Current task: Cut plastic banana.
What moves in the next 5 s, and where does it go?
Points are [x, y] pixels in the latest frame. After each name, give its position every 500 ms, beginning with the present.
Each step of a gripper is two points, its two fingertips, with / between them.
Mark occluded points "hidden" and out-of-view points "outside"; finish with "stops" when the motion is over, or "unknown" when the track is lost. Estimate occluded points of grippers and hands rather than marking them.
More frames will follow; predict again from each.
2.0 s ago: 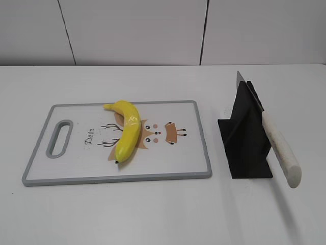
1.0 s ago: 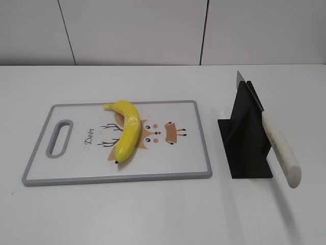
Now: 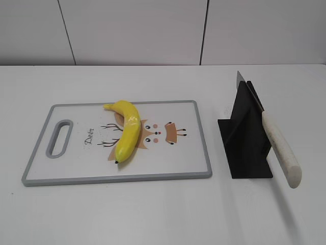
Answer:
knife with white handle: [267, 128] [267, 128] [267, 128] [267, 128] [267, 128] [267, 128] [279, 100] [279, 61] [249, 32] [197, 23] [158, 54]
robot's left gripper: outside outside outside outside outside outside outside outside outside outside outside/[26, 21]
robot's right gripper: outside outside [296, 135]/outside [262, 153]/[297, 151] [265, 166]/[287, 165] [270, 168]/[281, 168] [292, 142]/[304, 143] [290, 84]/[301, 83] [270, 58]/[278, 53] [233, 46]/[237, 40] [201, 73]/[202, 67]

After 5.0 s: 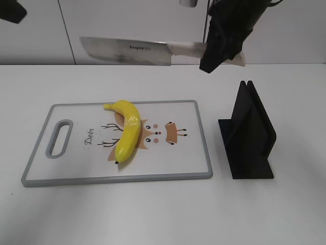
knife with white handle: [159, 52] [146, 74] [144, 76] [147, 95] [151, 109] [141, 65] [140, 58] [152, 47] [179, 16] [226, 21] [270, 54]
robot's left gripper: outside/[21, 18] [85, 56]/[80, 80] [96, 75]/[96, 78] [106, 109]/[106, 109] [111, 119]/[111, 120] [95, 74]/[95, 74] [95, 62]/[94, 66] [97, 32]/[99, 59] [10, 11]/[36, 32] outside outside
robot's right gripper: [204, 70]/[205, 64] [190, 90]/[190, 85] [189, 86]/[188, 81] [189, 112]/[188, 107] [191, 121]/[190, 116] [190, 75]/[189, 69] [189, 72]/[188, 65] [193, 65]/[194, 59] [203, 34]/[208, 30] [233, 31]/[242, 30] [299, 71]/[310, 71]

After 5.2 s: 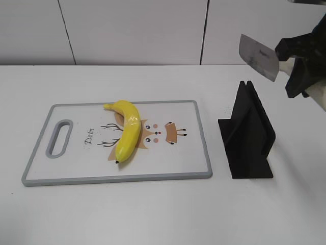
knife with white handle: [285, 73] [275, 76] [275, 95] [273, 112] [271, 121] [269, 130] stops
robot's right gripper: [297, 91]/[307, 91] [282, 99]/[292, 99] [283, 117]/[293, 117] [280, 140]/[291, 141] [285, 154]/[296, 155] [263, 140]/[302, 144] [322, 110]/outside outside outside stops

